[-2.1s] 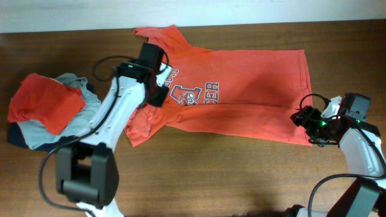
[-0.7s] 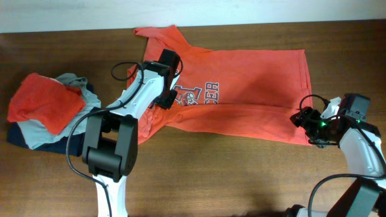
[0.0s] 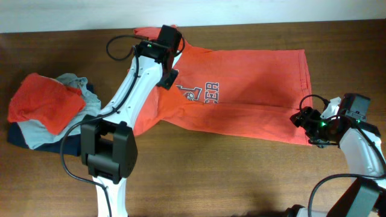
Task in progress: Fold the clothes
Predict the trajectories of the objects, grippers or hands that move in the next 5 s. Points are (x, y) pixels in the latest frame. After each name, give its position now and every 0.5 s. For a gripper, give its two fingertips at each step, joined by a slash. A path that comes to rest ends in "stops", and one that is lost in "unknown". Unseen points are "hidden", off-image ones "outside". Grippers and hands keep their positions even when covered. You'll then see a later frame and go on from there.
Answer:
robot's left gripper: (158, 78)/(158, 78) (173, 65)/(173, 65) (165, 60)/(180, 76) (134, 73)/(157, 87) (146, 86)/(162, 101) (143, 84)/(145, 86) (144, 76)/(149, 80) (153, 88)/(164, 96) (147, 67)/(147, 67) (151, 63)/(151, 63) (122, 59)/(146, 71)

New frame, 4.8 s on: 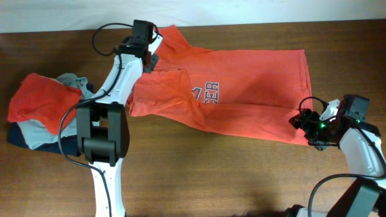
orange printed t-shirt: (224, 89) (224, 89) (224, 89) (222, 90) (206, 96) (206, 96) (217, 98) (226, 104) (232, 107) (236, 108) (236, 108)
robot's left gripper: (136, 56)/(146, 61) (120, 81)/(143, 90) (135, 97)/(148, 100) (147, 106)/(147, 106) (117, 112)/(121, 112) (121, 109)/(126, 109) (121, 108)/(126, 108) (119, 103)/(124, 103) (112, 99)/(119, 99) (142, 114)/(148, 115) (145, 100)/(154, 103)
robot's right gripper: (290, 120)/(305, 135) (290, 120)/(305, 135) (290, 120)/(305, 135) (290, 121)/(305, 136) (294, 121)/(309, 134) (290, 133)/(293, 135) (306, 136)/(306, 136) (317, 143)/(317, 143) (325, 150)/(326, 150) stops

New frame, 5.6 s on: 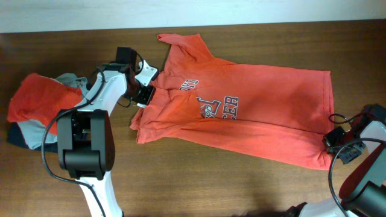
robot's left gripper: (150, 98)/(150, 99) (160, 79)/(160, 79) (167, 66)/(167, 66) (164, 68)/(172, 73) (132, 92)/(155, 99) (115, 105)/(141, 110) (132, 122)/(142, 123) (115, 122)/(121, 123) (110, 121)/(122, 122) (108, 119)/(125, 121) (120, 50)/(145, 53)
robot's right gripper: (326, 150)/(328, 152) (326, 150)/(327, 152) (326, 150)/(327, 152) (326, 150)/(327, 152) (325, 149)/(327, 152) (325, 149)/(328, 152) (325, 149)/(328, 152) (325, 149)/(328, 152) (322, 144)/(332, 157) (330, 129)/(336, 137) (339, 90)/(349, 102)

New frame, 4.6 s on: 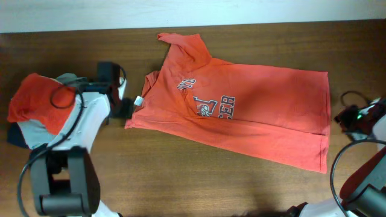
robot's left gripper: (103, 112)/(126, 115) (127, 44)/(151, 47) (148, 33)/(163, 26) (162, 42)/(174, 34) (165, 36)/(165, 36) (158, 27)/(158, 27) (176, 32)/(176, 32) (177, 36)/(177, 36) (173, 27)/(173, 27) (166, 49)/(166, 49) (157, 58)/(157, 58)
robot's right gripper: (335, 118)/(343, 129) (334, 91)/(343, 104) (321, 104)/(331, 117) (320, 108)/(331, 120) (320, 109)/(331, 122) (329, 98)/(341, 109) (329, 84)/(340, 94) (312, 76)/(317, 80) (323, 79)/(323, 79) (326, 87)/(326, 87) (326, 85)/(335, 95)

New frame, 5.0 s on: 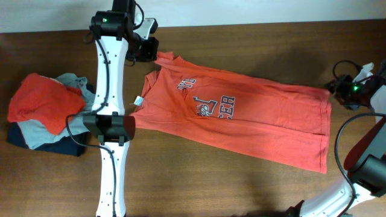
orange printed t-shirt: (236, 113) (236, 113) (236, 113) (236, 113) (238, 112) (235, 116) (232, 118) (230, 120) stops
robot's left gripper: (157, 58)/(157, 58) (157, 57)/(157, 57) (157, 57)/(157, 57) (157, 57)/(157, 57) (155, 58)/(155, 58) (144, 51)/(144, 51) (150, 71)/(150, 71) (139, 84)/(139, 84) (137, 86)/(138, 86) (128, 84)/(145, 87) (143, 93)/(158, 96)
robot's right gripper: (326, 85)/(335, 95) (326, 87)/(335, 95) (325, 87)/(333, 93) (325, 91)/(325, 91) (334, 78)/(335, 78) (333, 99)/(334, 99) (329, 110)/(330, 110) (333, 125)/(334, 125) (334, 129)/(342, 134) (331, 124)/(345, 134) (328, 119)/(342, 130)

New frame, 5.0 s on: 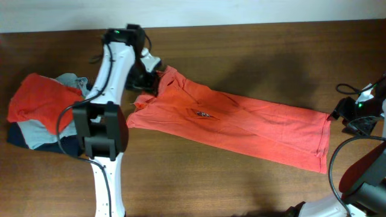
robot's left gripper: (143, 93)/(158, 96) (153, 89)/(156, 90) (165, 89)/(173, 94) (170, 76)/(179, 83) (175, 82)/(183, 89) (172, 90)/(177, 94) (174, 88)/(174, 88) (187, 102)/(187, 102) (195, 110)/(195, 110) (199, 114)/(207, 123) (170, 62)/(178, 67)
robot's right gripper: (328, 119)/(342, 130) (323, 117)/(338, 128) (314, 111)/(330, 122) stops

